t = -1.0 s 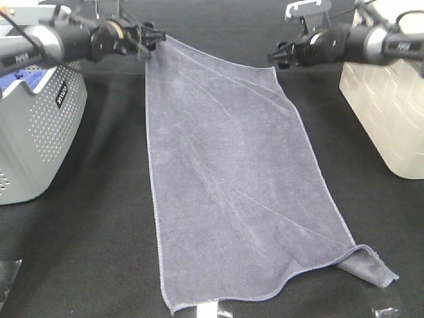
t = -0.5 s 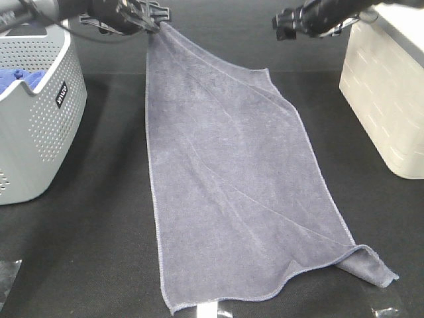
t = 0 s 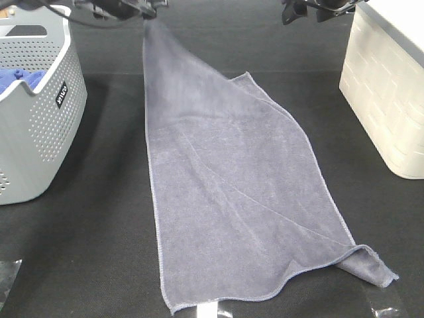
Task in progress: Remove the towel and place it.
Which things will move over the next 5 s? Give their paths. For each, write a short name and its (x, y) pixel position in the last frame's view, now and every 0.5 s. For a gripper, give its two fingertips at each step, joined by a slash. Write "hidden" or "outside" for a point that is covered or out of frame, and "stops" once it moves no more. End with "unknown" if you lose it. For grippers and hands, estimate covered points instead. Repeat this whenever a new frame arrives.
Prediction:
grey towel: (233, 184) (236, 192) stops
left gripper: (156, 12)/(150, 17) (163, 24)/(158, 38) outside outside outside outside outside outside outside outside outside

